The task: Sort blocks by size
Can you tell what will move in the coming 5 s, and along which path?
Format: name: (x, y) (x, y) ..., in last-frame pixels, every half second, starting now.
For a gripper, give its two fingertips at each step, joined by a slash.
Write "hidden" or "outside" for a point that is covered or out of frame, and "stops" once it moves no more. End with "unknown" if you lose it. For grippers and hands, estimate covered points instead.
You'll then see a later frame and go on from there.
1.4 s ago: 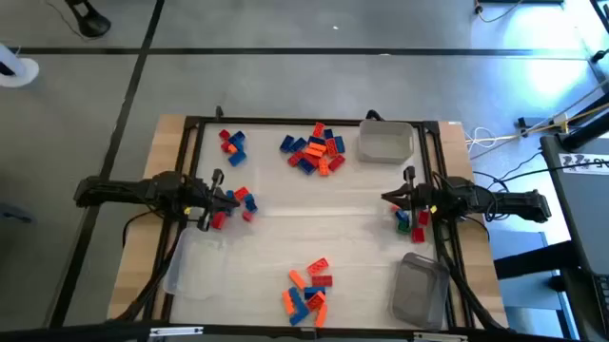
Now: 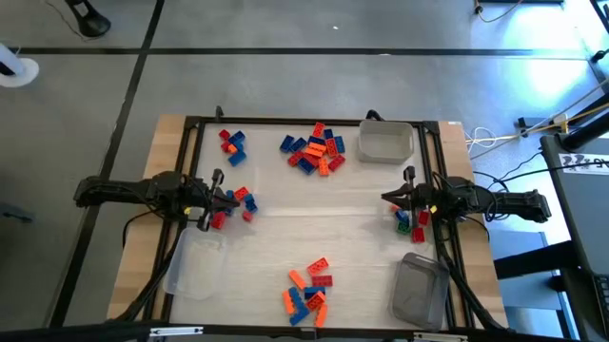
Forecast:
robot's left gripper: (239, 205)/(239, 205) (239, 205)/(239, 205) (239, 205)/(239, 205) (239, 205)/(239, 205) (236, 198)/(236, 198) (240, 185)/(240, 185) (247, 183)/(247, 183) (240, 170)/(240, 170) stops
robot's right gripper: (381, 197)/(381, 196) (381, 197)/(381, 196) (381, 197)/(381, 196) (381, 197)/(381, 196) (383, 193)/(383, 192) (384, 183)/(384, 182) (380, 174)/(380, 173) (362, 152)/(363, 151) (342, 141)/(342, 140) (337, 153)/(337, 152) (337, 162)/(340, 148)

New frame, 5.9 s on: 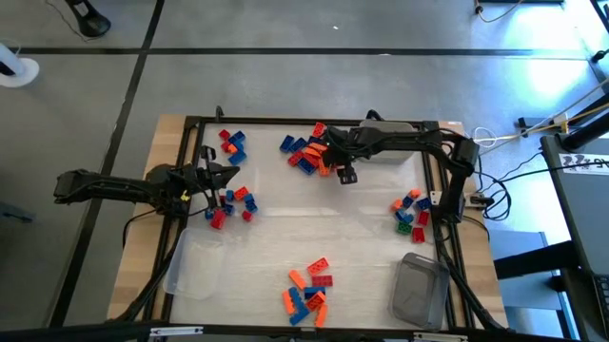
red rectangular brick: (336, 163) hidden hidden hidden hidden hidden hidden hidden (381, 145) stops
robot's right gripper: (339, 170)/(336, 156) (336, 173)/(333, 159) (337, 175)/(334, 161) (338, 171)/(336, 164) (340, 167)/(339, 159) (341, 153)/(342, 144) (364, 136)/(367, 129) (372, 136)/(376, 129) (369, 138)/(375, 129) (360, 139)/(367, 130) (345, 140)/(353, 133)

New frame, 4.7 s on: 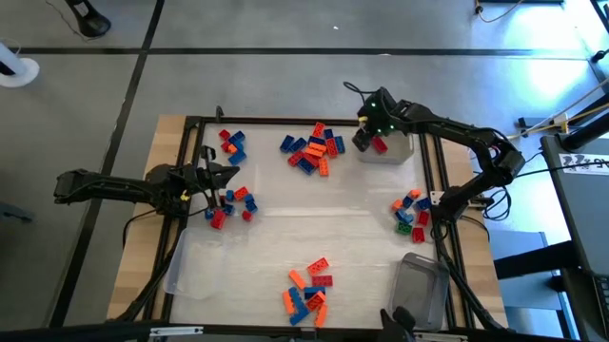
red-orange rectangular brick: (331, 146) (331, 146) (331, 146) hidden hidden hidden hidden hidden hidden hidden (383, 143)
robot's right gripper: (356, 137)/(363, 129) (339, 141)/(348, 134) (329, 144)/(338, 137) (328, 146)/(337, 140) (326, 144)/(335, 138) (326, 145)/(334, 139) (327, 144)/(332, 140) (329, 143)/(334, 138) (336, 136)/(342, 131) (360, 129)/(366, 124) (377, 132)/(384, 127)

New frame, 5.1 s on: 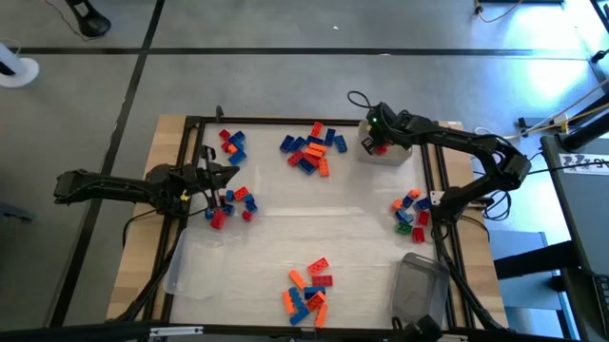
robot's right gripper: (377, 134)/(384, 130) (378, 136)/(385, 130) (367, 139)/(378, 130) (337, 155)/(346, 144) (325, 169)/(335, 160) (320, 170)/(331, 162) (318, 171)/(329, 164) (320, 172)/(330, 164) (325, 171)/(331, 167) (328, 171)/(334, 167) (334, 161)/(340, 156)

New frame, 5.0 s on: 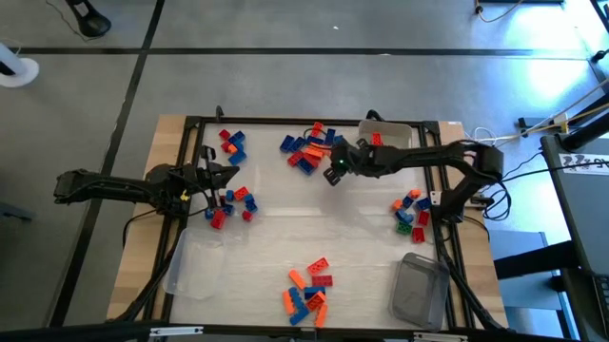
robot's right gripper: (334, 161)/(340, 156) (356, 146)/(363, 142) (370, 142)/(378, 138) (366, 142)/(374, 139) (363, 142)/(373, 138) (350, 136)/(363, 130) (335, 139)/(347, 131) (328, 141)/(338, 131) (324, 138)/(334, 127) (333, 138)/(344, 129) (334, 144)/(344, 135)

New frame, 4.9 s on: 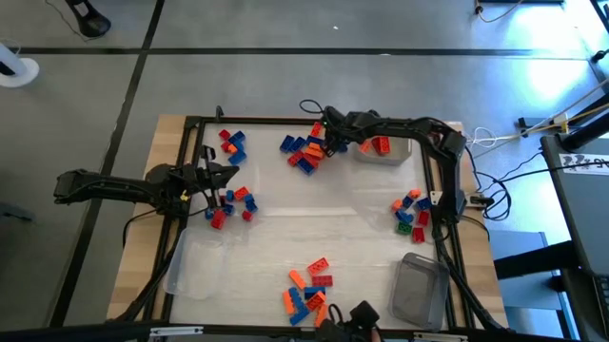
blue rectangular brick: (341, 143) hidden hidden hidden hidden hidden hidden hidden hidden (375, 149) hidden
robot's right gripper: (334, 142)/(344, 133) (335, 147)/(346, 138) (336, 151)/(344, 144) (337, 149)/(343, 144) (339, 144)/(345, 139) (356, 133)/(362, 128) (373, 136)/(379, 132) (368, 144)/(375, 141) (368, 144)/(378, 140) (353, 133)/(364, 127) (315, 148)/(323, 139)

